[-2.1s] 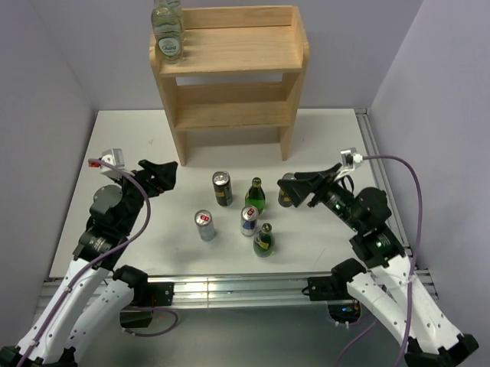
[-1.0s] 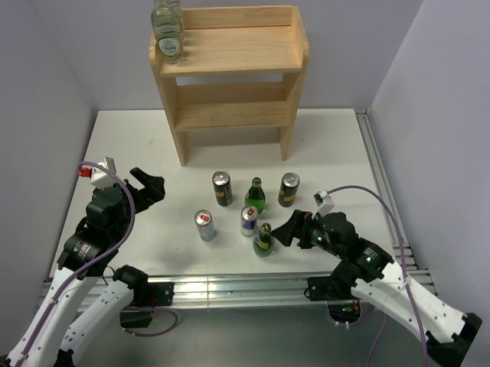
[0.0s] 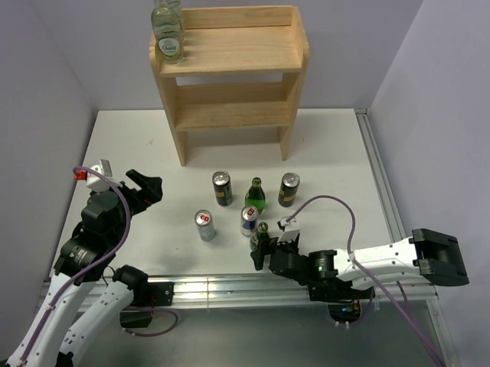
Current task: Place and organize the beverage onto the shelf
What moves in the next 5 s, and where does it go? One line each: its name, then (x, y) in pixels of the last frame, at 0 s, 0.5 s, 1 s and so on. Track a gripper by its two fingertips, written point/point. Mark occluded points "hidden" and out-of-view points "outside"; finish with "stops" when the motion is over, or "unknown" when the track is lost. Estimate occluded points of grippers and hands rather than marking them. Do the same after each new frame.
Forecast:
green glass bottle: (260, 239) (262, 237) (264, 235) (263, 232) (258, 228) (259, 178) (270, 90) (271, 34) (278, 26) (277, 20) (278, 22)
robot's left gripper: (135, 189)/(159, 178) (137, 189)/(160, 178) (139, 189)/(163, 179) (139, 189)/(163, 179) (140, 189)/(163, 179) (140, 189)/(163, 179) (141, 188)/(165, 179) stops
robot's right gripper: (252, 252)/(275, 247) (248, 239)/(272, 235) (251, 232)/(276, 231) (250, 227)/(271, 225) (248, 229)/(270, 226) (232, 197)/(257, 191) (251, 93)/(280, 92) (254, 37)/(281, 38) (263, 27)/(289, 28) (267, 18)/(293, 21) (262, 27)/(293, 30)

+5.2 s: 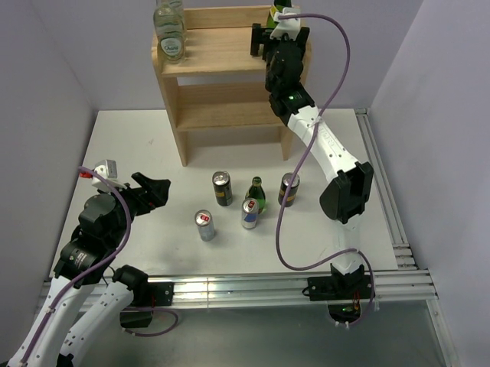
blue and silver Red Bull can: (250, 214) (250, 214) (250, 214) (250, 214) (250, 214) (250, 214) (250, 214) (250, 212) (249, 208) (232, 185) (208, 134)
robot's right gripper: (263, 30)/(294, 32) (265, 36)/(296, 39) (271, 33)/(305, 39) (248, 98)/(283, 98) (257, 196)/(284, 195) (249, 226)/(273, 225) (239, 222)/(263, 220) (240, 211)/(259, 209) (242, 211)/(258, 210) (218, 187)/(236, 183) (195, 136)/(213, 132)

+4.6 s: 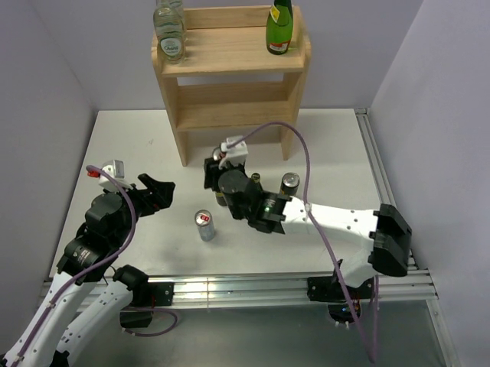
blue and silver Red Bull can: (220, 164) (202, 123) (196, 102) (191, 102) (188, 102) stops
robot's left gripper: (149, 190)/(173, 182) (149, 190)/(172, 182) (149, 190)/(172, 182) (149, 190)/(172, 182) (149, 190)/(172, 182) (149, 190)/(172, 182) (149, 190)/(172, 182) (155, 189)/(180, 182) (199, 222)/(228, 222) (190, 230)/(217, 224) (187, 228)/(212, 223)
robot's right gripper: (207, 164)/(226, 160) (195, 127)/(213, 123) (188, 106)/(205, 103) (182, 107)/(199, 105) (175, 107)/(201, 104) (178, 116)/(204, 112) (179, 128)/(206, 122) (188, 149)/(216, 139) (227, 173)/(257, 167) (258, 193)/(285, 190) (260, 199)/(287, 196)

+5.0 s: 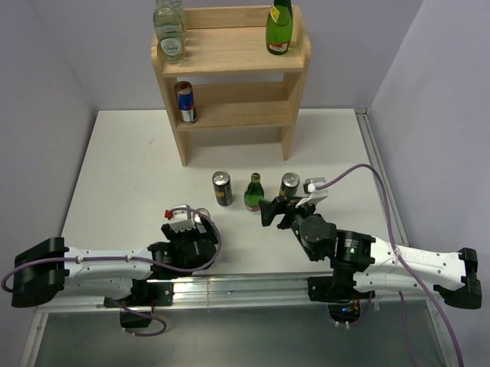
silver can with red tab: (204, 224) (202, 222) (201, 219) (201, 172) (208, 116) (206, 102) (206, 102) (207, 102) (208, 102) (207, 102) (204, 102)
robot's left gripper: (187, 228)/(212, 222) (194, 217)/(219, 215) (197, 215)/(212, 214) (205, 168)/(222, 166) (206, 120)/(223, 118) (203, 108)/(219, 105) (203, 108)/(219, 105) (204, 107)/(220, 103) (203, 108)/(218, 105) (199, 107)/(214, 104) (192, 112)/(214, 108)
robot's right gripper: (260, 199)/(287, 196) (265, 202)/(291, 199) (268, 206)/(294, 203) (268, 207)/(294, 205) (272, 210)/(297, 208) (273, 212)/(298, 210) stops

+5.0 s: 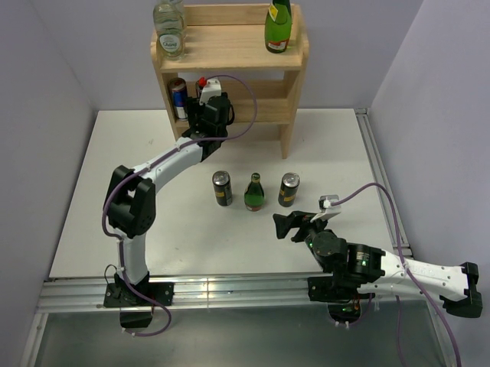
black and yellow can: (223, 189) (223, 189) (223, 189) (223, 189) (223, 189) (222, 187) (222, 185) (231, 162) (248, 104) (267, 95) (272, 93)
robot's left gripper: (192, 112)/(214, 108) (192, 114)/(216, 111) (184, 119)/(210, 115) (189, 134)/(214, 131) (202, 186)/(228, 185) (206, 198)/(230, 197) (212, 187)/(228, 185) (218, 177)/(234, 177) (240, 111)/(258, 110) (256, 107)/(273, 109) (264, 101)/(281, 103)

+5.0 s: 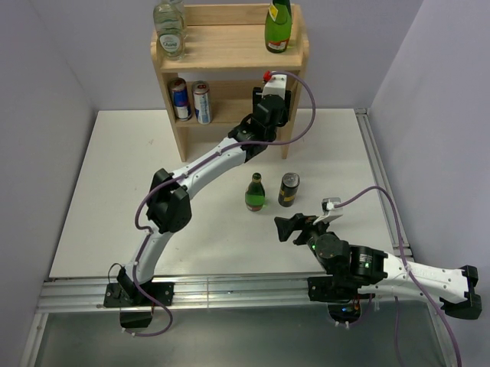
robot's left gripper: (264, 101)/(281, 103) (268, 99)/(286, 100) (263, 101)/(289, 104) (263, 102)/(289, 105) (263, 111)/(289, 115) (261, 117)/(287, 122) (241, 111)/(269, 115) (219, 183)/(245, 189) (239, 207)/(262, 215) (243, 196)/(265, 202) (244, 182)/(262, 187)

